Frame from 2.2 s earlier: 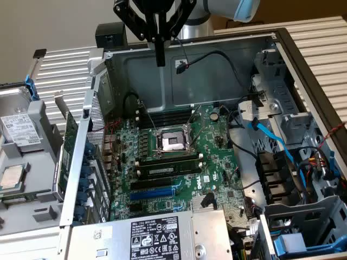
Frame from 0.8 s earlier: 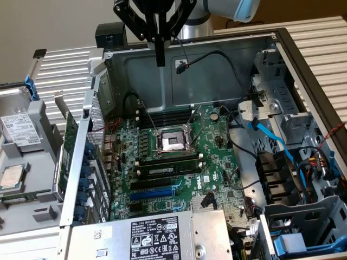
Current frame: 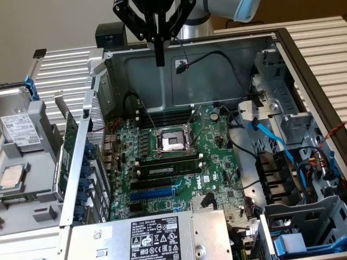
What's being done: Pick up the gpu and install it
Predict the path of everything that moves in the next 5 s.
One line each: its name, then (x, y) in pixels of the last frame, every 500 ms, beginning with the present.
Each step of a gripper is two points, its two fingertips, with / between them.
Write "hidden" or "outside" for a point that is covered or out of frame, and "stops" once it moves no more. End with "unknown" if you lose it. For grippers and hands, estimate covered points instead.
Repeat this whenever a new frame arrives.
black two-finger robot gripper: (159, 66)/(163, 66) (147, 68)/(151, 67) (134, 69)/(139, 69) (122, 71)/(126, 70) (109, 73)/(113, 72) (95, 75)/(100, 74) (82, 77)/(87, 76) (69, 79)/(73, 78) (56, 82)/(60, 81) (42, 84)/(47, 83) (29, 88)/(34, 87)

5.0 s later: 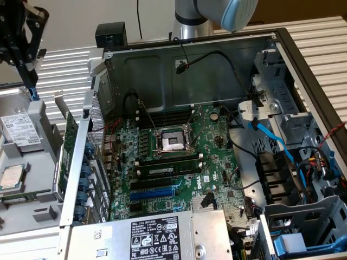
black two-finger robot gripper: (29, 88)/(34, 87) (15, 91)/(20, 90) (9, 92)/(13, 91) (6, 93)/(11, 92) (6, 93)/(11, 92) (6, 93)/(11, 92) (6, 93)/(11, 92) (8, 94)/(12, 93) (9, 95)/(13, 94) (9, 94)/(13, 93) (12, 96)/(16, 95)

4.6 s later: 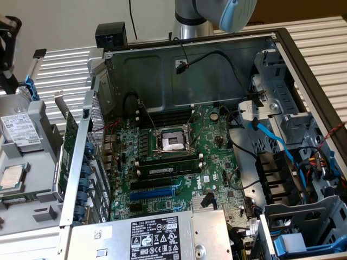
black two-finger robot gripper: (9, 94)/(14, 93) (12, 96)/(17, 95) (15, 98)/(20, 97) (18, 100)/(23, 99) (21, 105)/(25, 103) (24, 110)/(28, 108) (26, 115)/(30, 113) (28, 119)/(32, 117) (30, 123)/(34, 122) (32, 127)/(36, 126) (28, 129)/(43, 125)

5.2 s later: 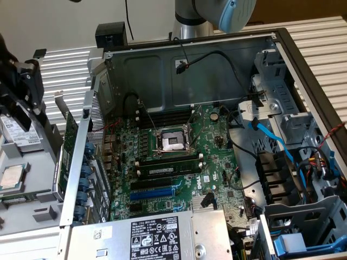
black two-finger robot gripper: (27, 129)/(45, 124) (29, 134)/(47, 128) (31, 138)/(49, 132) (34, 141)/(51, 135) (36, 144)/(53, 138) (36, 146)/(57, 139) (37, 149)/(60, 141) (40, 152)/(62, 144) (43, 155)/(65, 147) (46, 158)/(67, 150) (47, 159)/(69, 152)

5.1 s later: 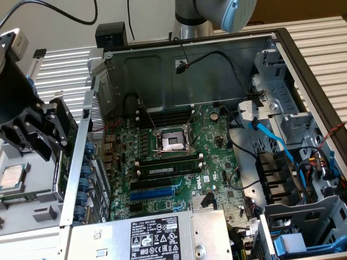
black two-finger robot gripper: (48, 160)/(69, 152) (50, 161)/(70, 154) (52, 162)/(71, 155) (54, 163)/(73, 155) (53, 163)/(73, 155) (53, 164)/(73, 156) stops

